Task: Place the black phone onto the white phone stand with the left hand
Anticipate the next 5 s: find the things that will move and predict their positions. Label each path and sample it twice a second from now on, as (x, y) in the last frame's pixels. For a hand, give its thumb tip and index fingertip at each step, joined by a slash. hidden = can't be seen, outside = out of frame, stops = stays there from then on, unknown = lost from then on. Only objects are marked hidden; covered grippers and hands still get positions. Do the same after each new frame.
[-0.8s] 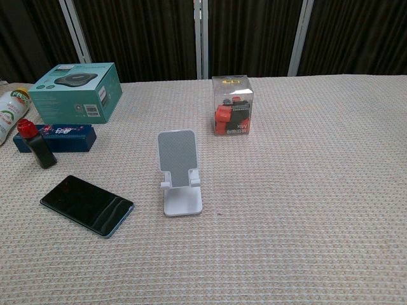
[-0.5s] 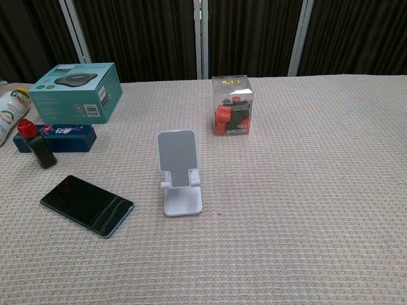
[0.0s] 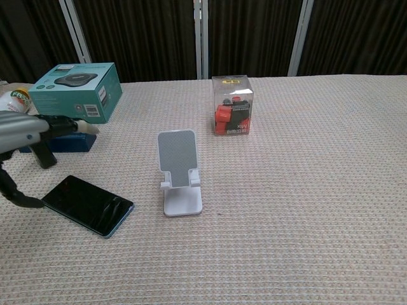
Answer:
black phone: (87, 206) (87, 206) (87, 206) (87, 201) (97, 156) (141, 105) (167, 118) (183, 131) (182, 135) stops
five-fingered robot hand: (43, 205)/(99, 132) (68, 220)/(115, 169) (72, 226)/(110, 187) (75, 223)/(107, 184) (82, 178)/(116, 136) (121, 113)/(173, 91) (145, 118)/(194, 124) (160, 135)/(211, 141) (158, 140)/(209, 147) (151, 132)/(242, 137) (88, 69)/(143, 0)

